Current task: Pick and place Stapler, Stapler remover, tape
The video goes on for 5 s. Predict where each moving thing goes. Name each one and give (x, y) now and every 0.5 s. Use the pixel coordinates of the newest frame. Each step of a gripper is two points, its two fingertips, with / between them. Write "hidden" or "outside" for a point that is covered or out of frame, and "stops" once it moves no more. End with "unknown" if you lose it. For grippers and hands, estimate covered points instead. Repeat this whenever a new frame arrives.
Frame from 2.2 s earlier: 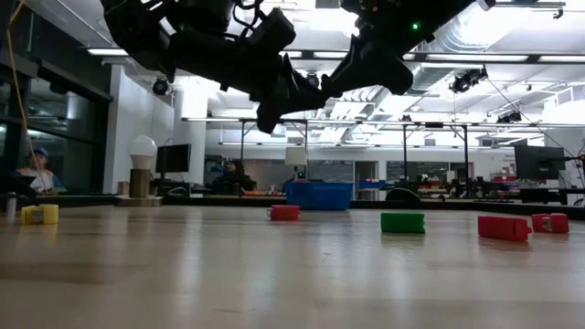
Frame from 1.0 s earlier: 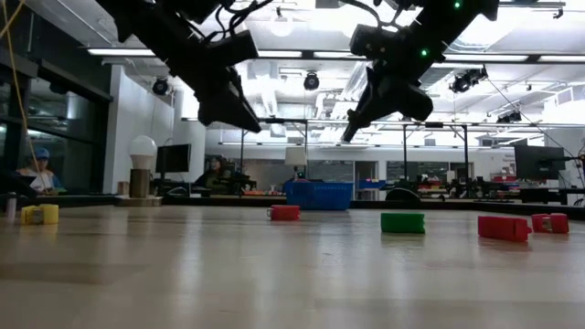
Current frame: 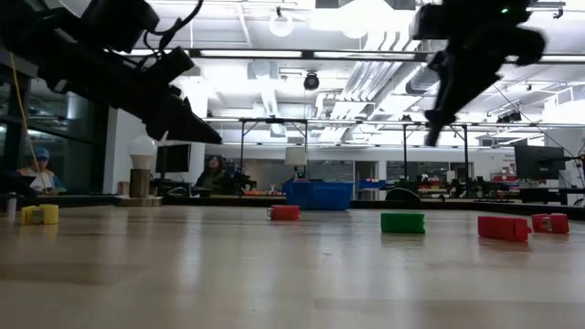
robot's right gripper: (440, 122)/(437, 121) (564, 87)/(555, 98) outside outside outside outside outside outside outside outside (557, 147)/(526, 144)

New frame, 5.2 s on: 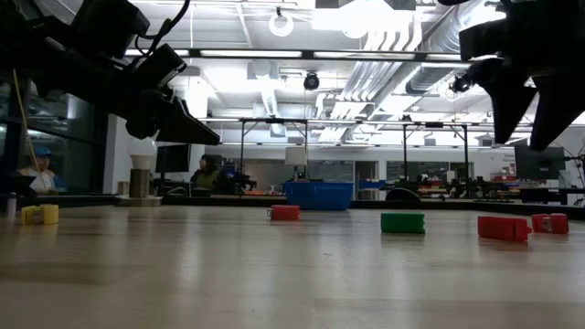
red staple remover: (550, 223) (550, 223) (550, 223) (550, 223) (552, 223) (554, 224) (493, 205) (433, 186) (356, 139) (303, 95) (281, 90)
robot's left gripper: (219, 138)/(218, 140) (218, 138)/(218, 141) (218, 139)/(218, 141) (218, 139)/(217, 142) (217, 140)/(217, 142) (217, 140)/(217, 142) (218, 140)/(217, 142) (218, 139)/(218, 141) (225, 126)/(224, 126) (248, 71)/(246, 69) (250, 81)/(246, 79)
robot's right gripper: (538, 148)/(504, 142) (561, 196)/(510, 183) (574, 201)/(519, 190) outside/(533, 213) outside/(527, 217) outside/(559, 225) (565, 230)/(554, 228) (463, 208)/(458, 206) (351, 147)/(351, 146) (304, 96)/(305, 95) (279, 97)/(280, 96)

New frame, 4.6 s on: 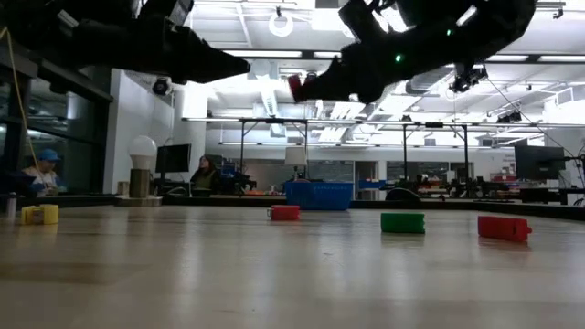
red staple remover: (296, 89) (280, 88) (278, 84) (268, 88) (262, 86) (256, 84) (249, 83) (240, 90) stops
robot's left gripper: (250, 67)/(248, 64) (252, 83)/(248, 81) (257, 79)/(253, 76) (256, 78)/(252, 75) (256, 81)/(252, 78) (256, 80)/(252, 78) (256, 79)/(252, 76) (255, 83)/(251, 81) stops
robot's right gripper: (295, 95)/(296, 95) (277, 86)/(279, 86) (277, 86)/(278, 86) (261, 92)/(262, 91) (247, 89)/(249, 89) (247, 89)/(249, 89) (245, 84)/(247, 84) (236, 92)/(238, 91) stops

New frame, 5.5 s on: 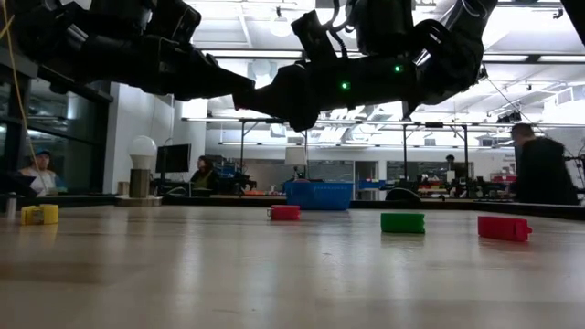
red staple remover: (239, 93) (239, 96) (239, 95) (213, 107) (187, 119) (134, 118) (78, 106) hidden hidden hidden hidden
robot's left gripper: (253, 84)/(251, 84) (253, 86)/(251, 86) (253, 85)/(251, 84) (250, 99)/(249, 99) (219, 113)/(217, 111) (170, 114)/(167, 110) (59, 110)/(55, 102) outside outside outside outside
robot's right gripper: (238, 99)/(240, 98) (238, 105)/(240, 104) (242, 134)/(248, 131) (256, 157)/(264, 152) (271, 149)/(278, 143) (271, 149)/(278, 144) (268, 147)/(273, 144) (266, 146)/(268, 146) (270, 152)/(270, 152) stops

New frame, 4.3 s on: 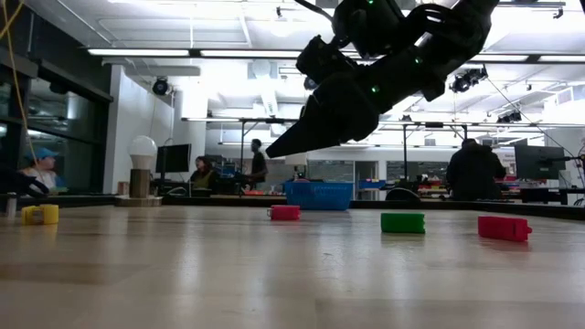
robot's left gripper: outside outside outside outside outside outside (11, 89)/outside (49, 146)/outside (64, 190)/(3, 199) (67, 217)/(0, 228) (32, 227)/(7, 230)
robot's right gripper: (270, 151)/(270, 152) (270, 151)/(270, 151) (270, 152)/(270, 152) (272, 155)/(272, 155) (272, 155)/(272, 155) (274, 158)/(273, 157) (276, 160)/(274, 159) (283, 171)/(281, 169) (291, 180)/(288, 178) stops

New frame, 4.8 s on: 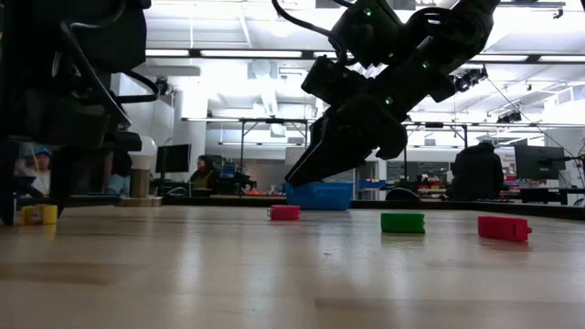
robot's left gripper: (50, 224)/(3, 230) (19, 229)/(3, 231) outside outside outside outside outside outside outside outside outside
robot's right gripper: (293, 181)/(289, 180) (293, 182)/(290, 180) (295, 184)/(291, 182) (297, 185)/(293, 184) (297, 185)/(293, 184) (298, 185)/(293, 184) (301, 188)/(295, 186) (301, 188)/(296, 187) (301, 189)/(296, 187) (300, 192)/(297, 185) (305, 198)/(303, 193)

